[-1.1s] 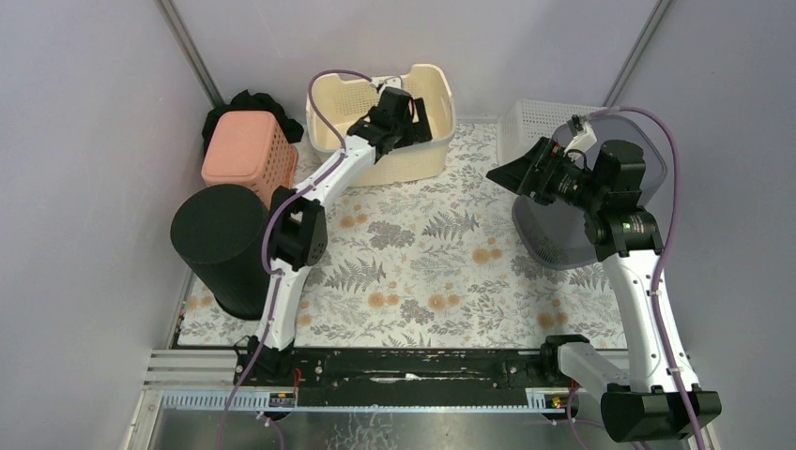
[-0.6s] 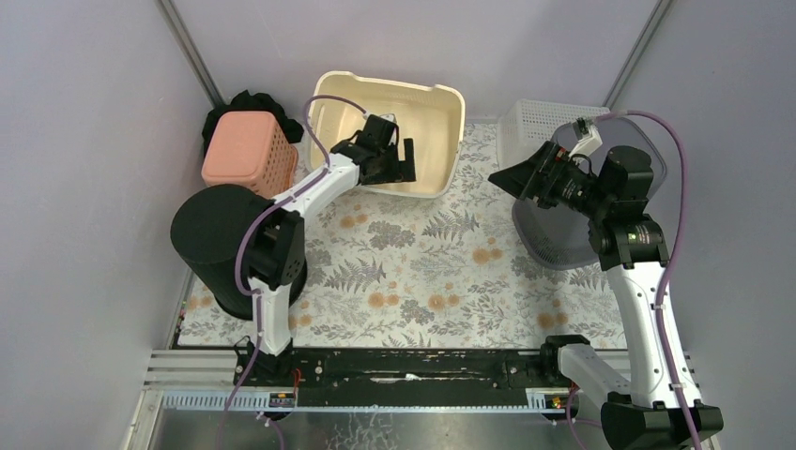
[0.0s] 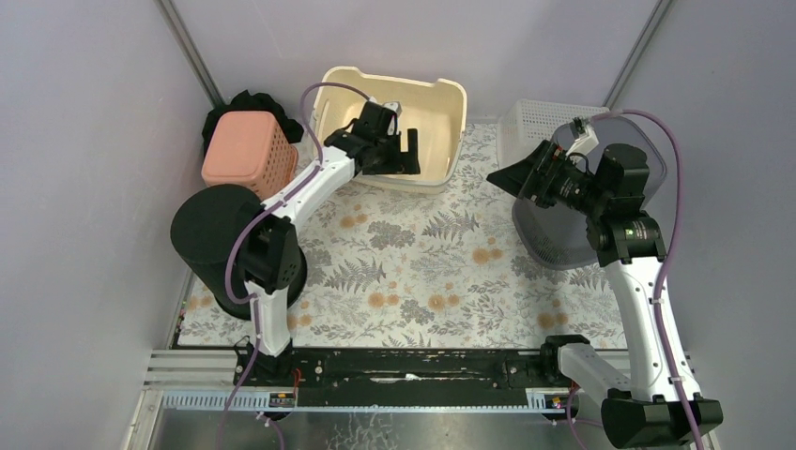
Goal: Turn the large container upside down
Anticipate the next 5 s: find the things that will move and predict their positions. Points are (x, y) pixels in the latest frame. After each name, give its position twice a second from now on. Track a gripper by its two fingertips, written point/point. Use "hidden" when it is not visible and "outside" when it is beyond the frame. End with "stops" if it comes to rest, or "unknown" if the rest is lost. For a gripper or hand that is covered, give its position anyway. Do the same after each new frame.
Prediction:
large cream basket: (389, 129) (388, 132) (405, 151) (419, 182) (419, 198) (417, 198) (416, 197) (404, 189) (347, 164) (340, 159) (351, 155)
robot's left gripper: (388, 170)/(420, 169) (433, 152)/(460, 149) (451, 186)/(473, 184) (429, 226)/(451, 228) (387, 181)/(415, 189) (310, 180)/(342, 182) (297, 194)/(330, 194) (287, 199)/(320, 198) (277, 195)/(309, 195) (279, 196)/(312, 196) (284, 195)/(317, 194)
robot's right gripper: (489, 176)/(507, 183) (485, 178)/(502, 186) (484, 178)/(502, 186) (485, 179)/(503, 186) (460, 176)/(485, 180) (368, 210)/(397, 200) (366, 221)/(371, 219) (359, 192)/(362, 191) (348, 134)/(349, 136) (353, 125)/(352, 128) (390, 139)/(386, 144)

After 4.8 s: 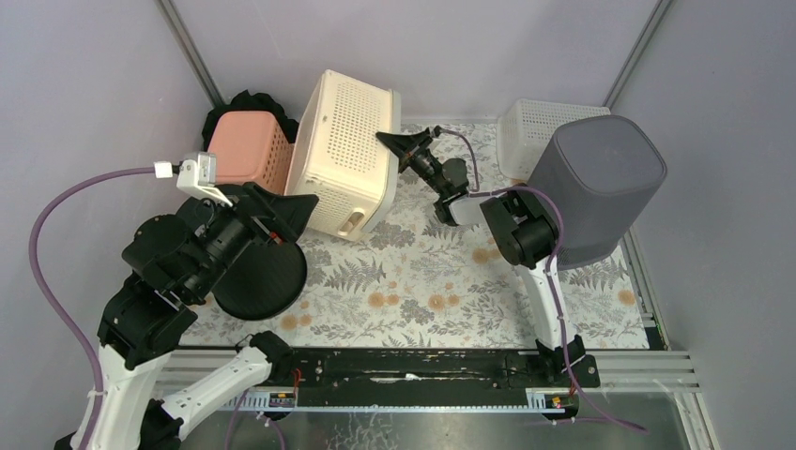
large cream basket: (345, 154) (359, 158) (370, 167) (379, 175) (384, 166) (392, 153) stops
black round bin: (236, 251) (236, 251) (236, 251) (236, 251) (236, 251) (236, 251) (236, 251) (202, 261) (188, 265) stops
grey square bin: (588, 190) (590, 190) (594, 190) (605, 191) (606, 191) (606, 191) (606, 191) (606, 191) (609, 191) (627, 191) (628, 191)
robot's left gripper: (282, 196)/(316, 194) (290, 196)/(325, 195) (318, 203)/(352, 200) (342, 229)/(375, 224) (367, 224)/(398, 221) (396, 196)/(427, 199) (342, 208)/(374, 205) (267, 232)/(297, 212) (274, 231)/(307, 220) (280, 223)/(312, 216) (281, 213)/(314, 209)
robot's right gripper: (376, 132)/(374, 135) (411, 156)/(406, 169) (422, 179)/(429, 195) (443, 188)/(460, 201) (463, 193)/(486, 201) (487, 197)/(512, 205) (503, 214)/(536, 222) (502, 212)/(535, 220) (515, 224)/(549, 230) (546, 219)/(580, 232) (537, 215)/(570, 225)

